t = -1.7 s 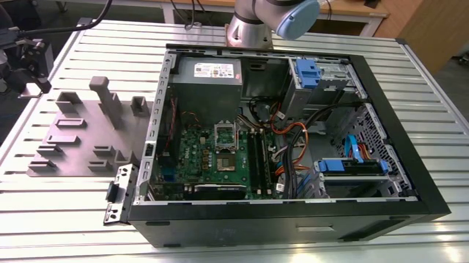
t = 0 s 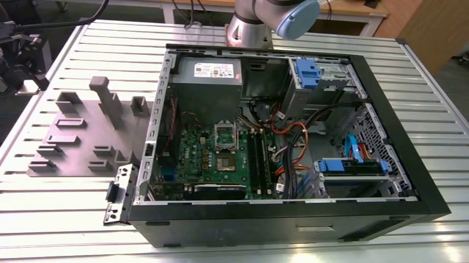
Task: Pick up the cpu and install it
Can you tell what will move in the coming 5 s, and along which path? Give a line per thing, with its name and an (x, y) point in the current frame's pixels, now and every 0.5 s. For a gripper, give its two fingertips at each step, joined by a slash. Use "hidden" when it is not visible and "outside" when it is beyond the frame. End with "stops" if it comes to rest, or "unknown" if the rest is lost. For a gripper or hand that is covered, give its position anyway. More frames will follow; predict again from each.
square silver CPU: (29, 87) (26, 84) (25, 82) (23, 81) (22, 79) (22, 79) (22, 79) (22, 78) (19, 73) (15, 68) (12, 64)
gripper: (48, 92)/(26, 92) (46, 90)/(24, 90) (45, 89)/(22, 89) (44, 87)/(21, 87) (42, 85)/(19, 85) (42, 85)/(19, 85) (42, 85)/(19, 85) (45, 85)/(22, 85) (44, 82)/(20, 82) (38, 76)/(14, 76) (33, 69)/(7, 69)

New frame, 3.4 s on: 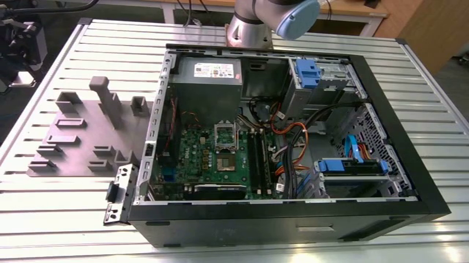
square silver CPU: (23, 79) (19, 74) (16, 69) (12, 64) (9, 60) (7, 58) (5, 56) stops
gripper: (44, 85)/(21, 85) (45, 83)/(21, 83) (39, 77)/(15, 77) (34, 70)/(8, 70) (30, 66)/(4, 66) (26, 62)/outside (23, 59)/outside (23, 59)/outside (23, 59)/outside (27, 59)/outside (29, 60)/(2, 59)

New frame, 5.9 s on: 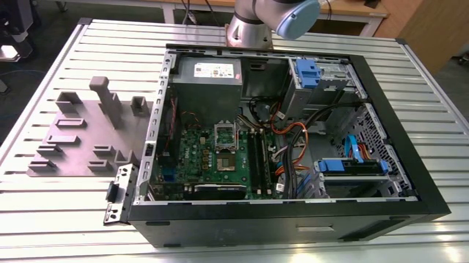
square silver CPU: (7, 53) (6, 51) (6, 51) (7, 51) (10, 52) (13, 53) (16, 54) (18, 55) stops
gripper: (28, 60)/(2, 60) (27, 59)/(1, 58) (27, 58)/outside (28, 59)/(2, 58) (30, 61)/(4, 60) (38, 62)/(12, 61) (40, 62)/(14, 61) (40, 62)/(14, 61) (40, 63)/(14, 62) (41, 64)/(15, 62) (44, 64)/(18, 62)

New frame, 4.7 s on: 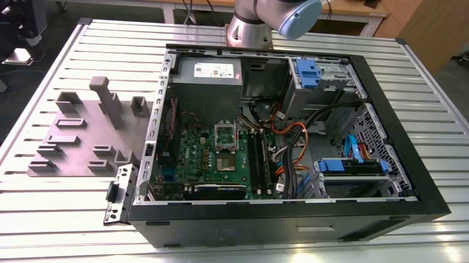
square silver CPU: (18, 56) (22, 57) (26, 57) (29, 57) (33, 57) (38, 57) (41, 57) (43, 57) (47, 57) (52, 57) (55, 57)
gripper: (42, 64)/(16, 62) (45, 64)/(19, 62) (48, 64)/(23, 63) (52, 64)/(26, 63) (57, 64)/(31, 63) (60, 64)/(34, 63) (62, 64)/(37, 63) (65, 64)/(39, 63) (68, 64)/(42, 63) (73, 64)/(48, 63) (76, 65)/(51, 63)

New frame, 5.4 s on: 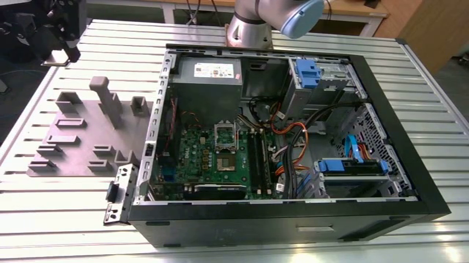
square silver CPU: (56, 57) (56, 59) (60, 59) (66, 60) (70, 60) (73, 60) (76, 60) (79, 60) stops
gripper: (77, 65)/(51, 63) (76, 66)/(51, 65) (80, 67)/(54, 66) (86, 67)/(61, 66) (90, 67)/(65, 66) (93, 67)/(68, 66) (97, 67)/(72, 66) stops

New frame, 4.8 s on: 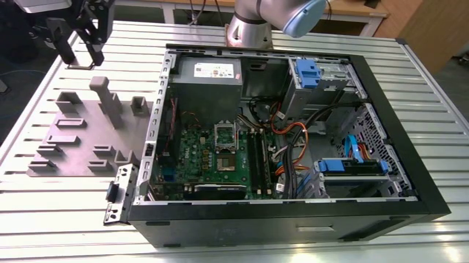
square silver CPU: (81, 60) (81, 60) (82, 60) (84, 60) (86, 60) (88, 60) (90, 61) (91, 61) (92, 61) (95, 61) (100, 62)
gripper: (100, 67)/(75, 66) (100, 67)/(76, 66) (101, 67)/(76, 66) (104, 68)/(79, 66) (107, 68)/(82, 66) (108, 68)/(84, 67) (109, 68)/(84, 67) (110, 68)/(85, 67) (111, 68)/(86, 67) (114, 68)/(89, 67) (120, 69)/(95, 67)

